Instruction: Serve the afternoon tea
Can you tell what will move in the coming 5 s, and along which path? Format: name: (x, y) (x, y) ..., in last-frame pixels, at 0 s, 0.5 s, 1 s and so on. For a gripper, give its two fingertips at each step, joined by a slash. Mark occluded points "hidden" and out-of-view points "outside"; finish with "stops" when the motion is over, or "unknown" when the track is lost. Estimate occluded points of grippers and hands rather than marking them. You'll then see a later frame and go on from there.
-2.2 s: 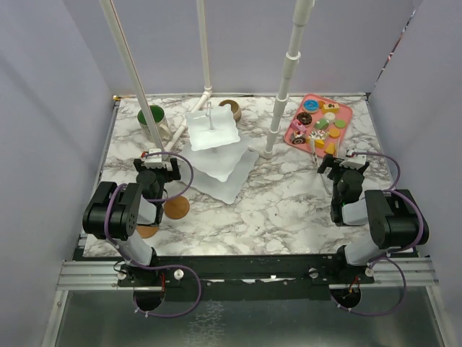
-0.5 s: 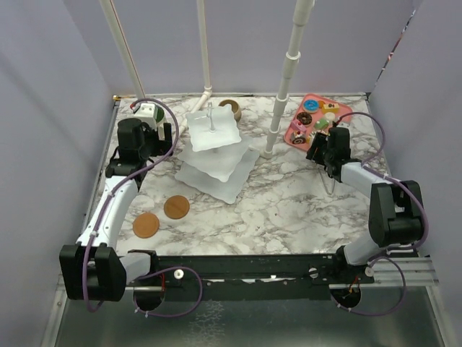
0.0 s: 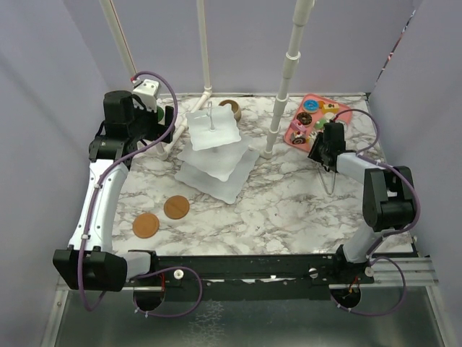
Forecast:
white-tipped serving tongs: (326, 166) (318, 167) (316, 172) (308, 184) (295, 193) (280, 187) (273, 180) (268, 161) (254, 116) (248, 65) (266, 92)
robot's left gripper: (147, 120)/(174, 127) (150, 108)/(177, 121) (167, 107)/(188, 131) (222, 125)/(229, 159) (264, 160)/(259, 194) (257, 162)/(253, 192) (246, 183)/(246, 189) (245, 189)/(244, 190) (240, 131)/(241, 131) (232, 93)/(232, 93) (238, 121)/(238, 121)
robot's right gripper: (311, 154)/(318, 156) (314, 157)/(314, 157) (311, 154)/(311, 154) (284, 162)/(284, 162) (281, 184)/(281, 184) (261, 191)/(261, 191) (253, 191)/(253, 191) (249, 198)/(252, 171) (258, 166)/(267, 130) (260, 129)/(263, 105) (266, 127)/(264, 95)

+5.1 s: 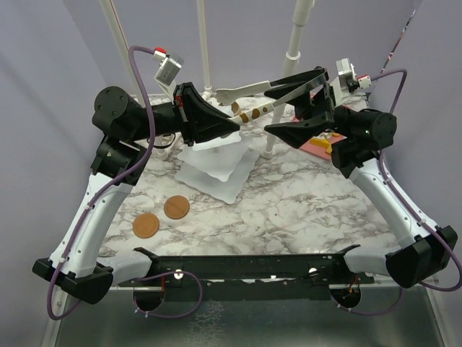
robot's right gripper: (266, 125)/(265, 93) (267, 122)/(264, 89) (263, 122)/(259, 90) (265, 126)/(255, 94) (255, 116)/(250, 86) (258, 121)/(248, 89) (257, 120)/(246, 88) (263, 123)/(251, 94) (263, 123)/(249, 94) (263, 123)/(248, 98) (259, 115)/(249, 96)

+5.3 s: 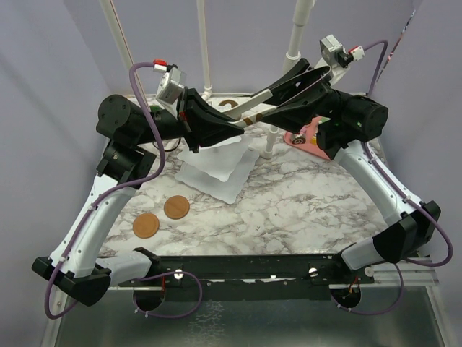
white-tipped serving tongs: (274, 98) (280, 101) (309, 106) (340, 94) (360, 91) (371, 101) (368, 103) (366, 104) (365, 105) stops
robot's left gripper: (243, 126)/(243, 127) (240, 118)/(242, 148) (239, 129)/(248, 156) (278, 169)/(272, 196) (312, 159)/(304, 180) (314, 152)/(313, 170) (315, 151)/(320, 165) (314, 145)/(320, 153) (312, 146)/(317, 150) (312, 146)/(316, 151) (308, 150)/(312, 155)
robot's right gripper: (260, 117)/(251, 99) (264, 116)/(260, 99) (286, 108)/(293, 98) (320, 87)/(331, 86) (340, 81)/(352, 82) (354, 90)/(365, 92) (351, 94)/(361, 96) (349, 94)/(360, 97) (348, 97)/(358, 99) (348, 98)/(358, 100) (351, 100)/(361, 103)

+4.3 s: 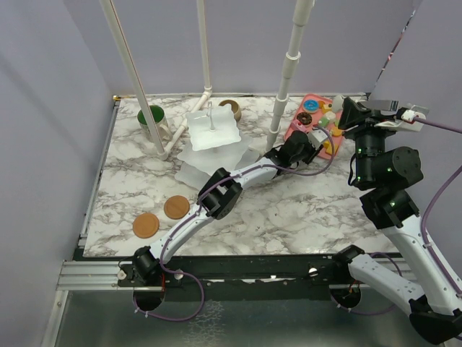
white-tipped serving tongs: (365, 106) (366, 107) (368, 108) (368, 108) (370, 109) (370, 109) (367, 107) (363, 112) (362, 114) (359, 118) (353, 124)
pink pastry tray: (318, 125) (318, 125) (318, 127) (318, 127) (317, 131) (312, 146) (305, 162) (298, 179) (297, 183) stops
blue donut: (310, 106) (310, 106) (310, 106) (310, 107) (308, 110) (301, 124) (294, 139) (287, 155) (286, 159) stops
chocolate donut: (304, 119) (304, 119) (304, 119) (303, 120) (302, 124) hidden hidden hidden hidden (281, 176) (281, 176)
robot's left gripper: (312, 146)/(316, 151) (310, 147)/(315, 152) (308, 151)/(312, 157) (308, 152)/(313, 163) (308, 158)/(310, 166) (303, 176)/(304, 184) (296, 194)/(294, 201) (290, 215)/(286, 223) (283, 198)/(281, 216) (255, 187)/(260, 197) (254, 182)/(261, 191)
robot's right gripper: (348, 97)/(358, 100) (349, 100)/(359, 102) (351, 101)/(361, 103) (351, 101)/(361, 104) (352, 101)/(363, 104) (354, 101)/(365, 104) (350, 99)/(361, 101) (350, 104)/(360, 107) (348, 107)/(359, 110) (347, 110)/(357, 113) (341, 119)/(351, 122)

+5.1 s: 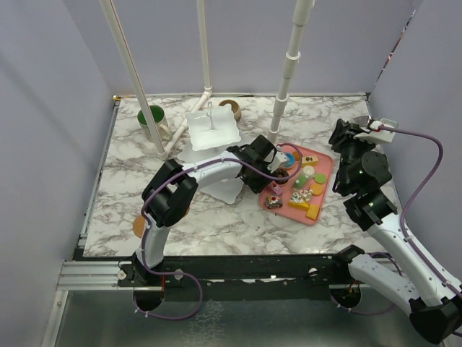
white-tipped serving tongs: (352, 124) (352, 127) (351, 129) (347, 129) (321, 136) (303, 146) (300, 147) (298, 148) (296, 150) (295, 146) (297, 144)
robot's left gripper: (255, 182)/(261, 192) (256, 186)/(262, 196) (256, 178)/(262, 188) (265, 164)/(275, 186) (248, 137)/(260, 164) (218, 114)/(239, 142) (210, 111)/(233, 138) (208, 107)/(232, 135) stops
robot's right gripper: (341, 119)/(351, 122) (340, 122)/(350, 125) (340, 124)/(350, 127) (337, 124)/(346, 127) (303, 133)/(312, 133) (287, 144)/(300, 141) (281, 144)/(299, 140) (282, 147)/(302, 145) (285, 150)/(305, 149) (284, 146)/(304, 147) (285, 145)/(299, 145)

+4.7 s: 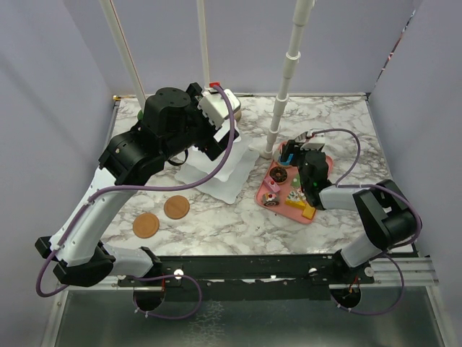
white-tipped serving tongs: (295, 145) (298, 144) (291, 154) (274, 164) (262, 159) (258, 155) (257, 156) (265, 157) (282, 161) (288, 166) (289, 166)
blue donut: (285, 158) (285, 155) (276, 165) (259, 176) (247, 170) (242, 164) (240, 162) stops
robot's left gripper: (207, 109)/(230, 137) (207, 108)/(229, 137) (203, 109)/(226, 137) (202, 112)/(225, 140) (198, 115)/(221, 144) (198, 118)/(220, 147) (200, 118)/(221, 147) (200, 118)/(222, 146) (203, 123)/(223, 150) (212, 135)/(230, 159) (215, 134)/(232, 159)
robot's right gripper: (285, 144)/(303, 145) (285, 146)/(299, 146) (284, 146)/(297, 145) (260, 164)/(271, 160) (246, 153)/(257, 149) (242, 151)/(253, 147) (241, 152)/(257, 147) (250, 154)/(266, 149) (273, 158)/(292, 156) (277, 163)/(296, 163) (280, 161)/(297, 163)

